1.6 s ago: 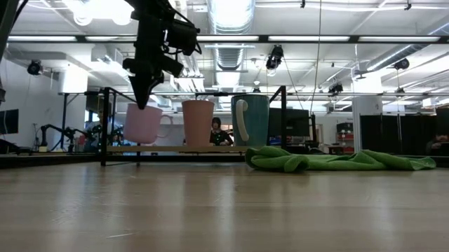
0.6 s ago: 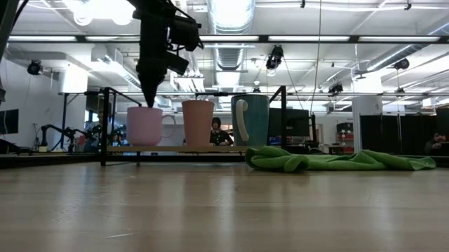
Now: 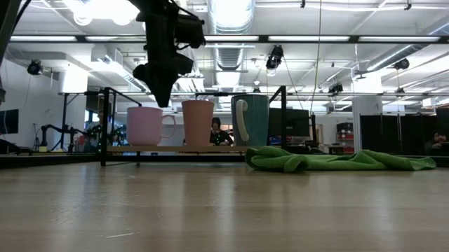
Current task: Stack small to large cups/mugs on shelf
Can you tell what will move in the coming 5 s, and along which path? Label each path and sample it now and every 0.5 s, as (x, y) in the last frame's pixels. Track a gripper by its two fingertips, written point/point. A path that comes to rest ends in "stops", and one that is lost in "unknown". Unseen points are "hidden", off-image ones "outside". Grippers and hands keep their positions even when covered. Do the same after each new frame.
pink mug with handle: (147, 127) (142, 127) (136, 127) (127, 127) (125, 127) (125, 127) (125, 127) (127, 126) (131, 126) (134, 125) (140, 126)
robot's left gripper: (164, 107)/(166, 106) (163, 109)/(166, 109) (163, 108)/(166, 108) (153, 103)/(155, 103) (145, 96)/(147, 97) (135, 102)/(138, 103) (134, 106)/(137, 107) (133, 108)/(136, 109) (134, 115)/(137, 116) (136, 115)/(136, 115) (154, 102)/(154, 102)

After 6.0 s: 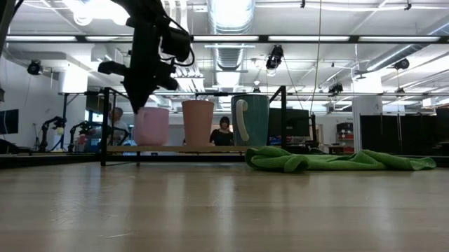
robot's left gripper: (139, 114)/(139, 114) (143, 114)/(143, 114) (146, 110)/(142, 110) (150, 95)/(148, 94) (168, 90)/(169, 89) (171, 97)/(171, 97) (165, 114)/(165, 114) (157, 116)/(157, 116) (145, 116)/(145, 116) (138, 109)/(138, 109) (144, 17)/(144, 17)

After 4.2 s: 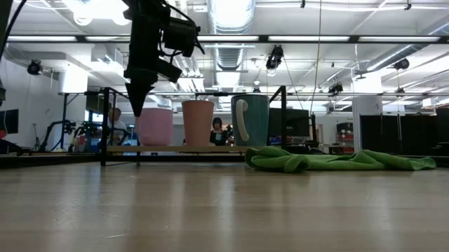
robot's left gripper: (139, 116)/(139, 116) (146, 82)/(146, 82) outside outside outside outside (126, 12)/(126, 12) (117, 28)/(117, 28) (111, 33)/(111, 33) (110, 56)/(110, 56) (111, 58)/(111, 58)
robot's right gripper: outside outside outside outside outside outside (334, 26)/(332, 30) (346, 34)/(344, 38) (346, 51)/(345, 55) (345, 67)/(344, 71) (346, 68)/(345, 71)

